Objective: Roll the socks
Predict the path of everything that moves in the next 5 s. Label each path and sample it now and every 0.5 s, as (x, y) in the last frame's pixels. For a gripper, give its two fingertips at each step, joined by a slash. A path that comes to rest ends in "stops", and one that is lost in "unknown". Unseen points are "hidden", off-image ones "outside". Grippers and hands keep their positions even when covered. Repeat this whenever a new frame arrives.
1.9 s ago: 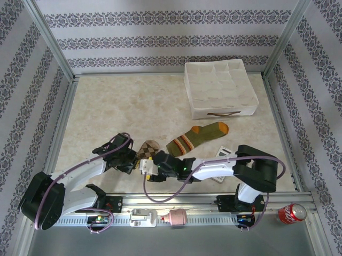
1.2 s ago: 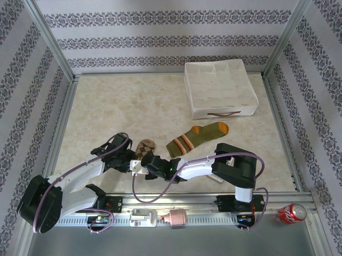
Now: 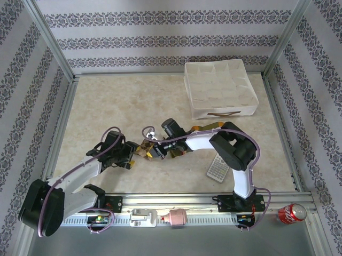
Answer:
brown argyle sock: (147, 147) (149, 147) (150, 147) (149, 149) (147, 151) (146, 154) (148, 153) (149, 152) (149, 153) (148, 154) (145, 159)
robot's left gripper: (134, 161)/(138, 149) (139, 156)/(143, 147) (142, 154)/(143, 153) (144, 164)/(144, 163) (144, 164)/(144, 163) (137, 166)/(141, 158) (127, 165)/(134, 152) (136, 162)/(143, 150) (141, 160)/(145, 151) (143, 160)/(143, 160) (140, 167)/(140, 167)
robot's right gripper: (149, 153)/(149, 153) (151, 152)/(151, 152) (150, 153)/(151, 152) (151, 166)/(155, 155) (149, 168)/(151, 159) (147, 163)/(147, 163) (150, 160)/(150, 160) (150, 156)/(150, 156) (148, 154)/(148, 154) (151, 162)/(155, 156) (148, 177)/(149, 164)

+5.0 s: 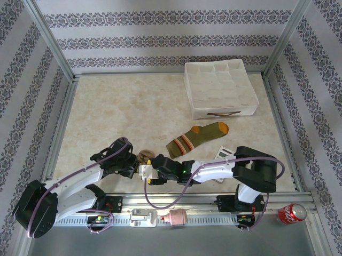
brown argyle sock: (145, 159) (143, 158) (141, 155) (141, 153) (143, 153) (144, 154) (146, 156) (143, 156) (142, 156) (144, 154) (144, 153)
robot's left gripper: (140, 167)/(140, 167) (140, 166)/(140, 166) (133, 168)/(136, 154) (129, 164)/(132, 150) (133, 161)/(137, 148) (139, 158)/(140, 156) (140, 160)/(140, 159) (139, 161)/(140, 160) (135, 165)/(139, 157) (133, 165)/(138, 154) (133, 162)/(138, 151)
robot's right gripper: (148, 177)/(149, 164) (145, 168)/(145, 164) (144, 163)/(144, 162) (144, 159)/(144, 158) (144, 157)/(144, 157) (145, 157)/(145, 157) (150, 169)/(152, 156) (144, 166)/(145, 159) (144, 161)/(144, 161) (145, 159)/(145, 159) (146, 155)/(146, 155)

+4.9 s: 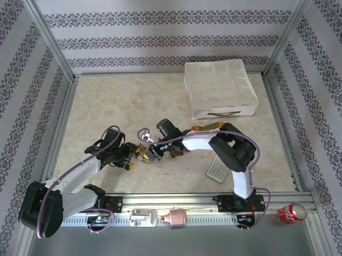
brown argyle sock: (144, 154) (146, 153) (148, 153) (149, 153) (150, 153) (149, 151) (146, 150) (146, 149) (149, 148) (155, 131) (164, 119)
robot's left gripper: (133, 162)/(138, 151) (136, 157)/(140, 147) (138, 158)/(143, 149) (142, 155)/(145, 150) (142, 155)/(146, 150) (141, 155)/(146, 148) (137, 156)/(142, 144) (139, 154)/(143, 143) (144, 148)/(145, 146) (150, 132)/(150, 130) (161, 114)/(161, 112)
robot's right gripper: (146, 155)/(146, 155) (148, 152)/(148, 152) (149, 151)/(149, 151) (154, 155)/(157, 150) (150, 164)/(153, 152) (148, 154)/(149, 152) (145, 155)/(145, 155) (146, 151)/(146, 151) (148, 149)/(149, 148) (164, 121)/(173, 124) (164, 115)/(170, 129)

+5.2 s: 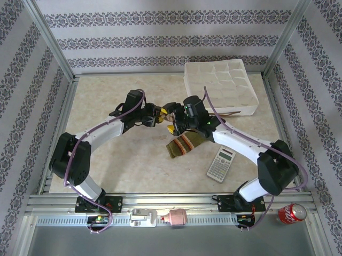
brown argyle sock: (168, 115) (168, 115) (168, 114) (176, 112) (199, 101) (205, 104) (203, 106) (202, 107) stops
robot's left gripper: (164, 115)/(165, 113) (165, 115)/(165, 113) (165, 115)/(165, 112) (166, 123)/(168, 109) (154, 123)/(161, 110) (147, 128)/(155, 117) (146, 130)/(154, 120) (146, 132)/(154, 122) (146, 133)/(154, 123) (145, 134)/(153, 124) (173, 138)/(178, 136)
robot's right gripper: (163, 111)/(168, 125) (167, 110)/(170, 120) (168, 110)/(170, 118) (176, 111)/(177, 113) (204, 95)/(206, 96) (206, 101)/(208, 101) (203, 103)/(205, 103) (201, 109)/(203, 109) (201, 113)/(204, 113) (199, 102)/(209, 103) (210, 119)/(215, 121)

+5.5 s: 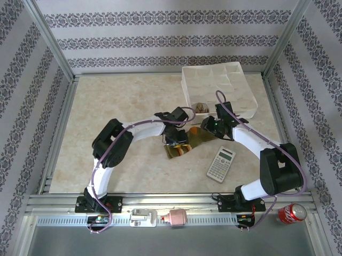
olive sock with orange stripes: (193, 139) (170, 143) (152, 145) (155, 140) stops
robot's left gripper: (180, 146)/(185, 145) (138, 158)/(143, 155) (148, 157)/(152, 152) (153, 148)/(157, 139) (134, 158)/(137, 150) (136, 163)/(140, 156) (137, 161)/(141, 154) (137, 160)/(141, 153) (137, 160)/(140, 154) (139, 162)/(143, 156) (143, 161)/(147, 153)
robot's right gripper: (203, 126)/(208, 129) (170, 134)/(176, 136) (157, 126)/(162, 129) (160, 117)/(167, 117) (164, 164)/(169, 148) (160, 168)/(160, 154) (158, 161)/(158, 161) (157, 161)/(157, 161) (156, 154)/(156, 154) stops

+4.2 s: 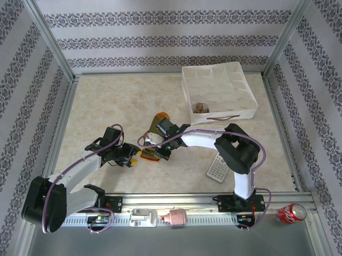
olive sock with orange stripes: (154, 137) (154, 137) (154, 138) (153, 141) (151, 142) (151, 142) (151, 141) (151, 142) (151, 143) (151, 146) (150, 147)
robot's left gripper: (137, 160)/(141, 154) (140, 161)/(145, 153) (144, 160)/(145, 157) (141, 163)/(141, 163) (141, 164)/(141, 164) (137, 166)/(140, 158) (134, 164)/(138, 153) (137, 164)/(141, 153) (143, 163)/(144, 161) (141, 168)/(141, 167) (141, 168)/(141, 168)
robot's right gripper: (156, 155)/(156, 155) (156, 153)/(156, 153) (155, 154)/(155, 154) (156, 165)/(157, 154) (150, 170)/(149, 161) (149, 163)/(149, 163) (150, 164)/(150, 164) (151, 162)/(151, 162) (151, 162)/(151, 162) (152, 175)/(152, 164) (149, 170)/(149, 163)

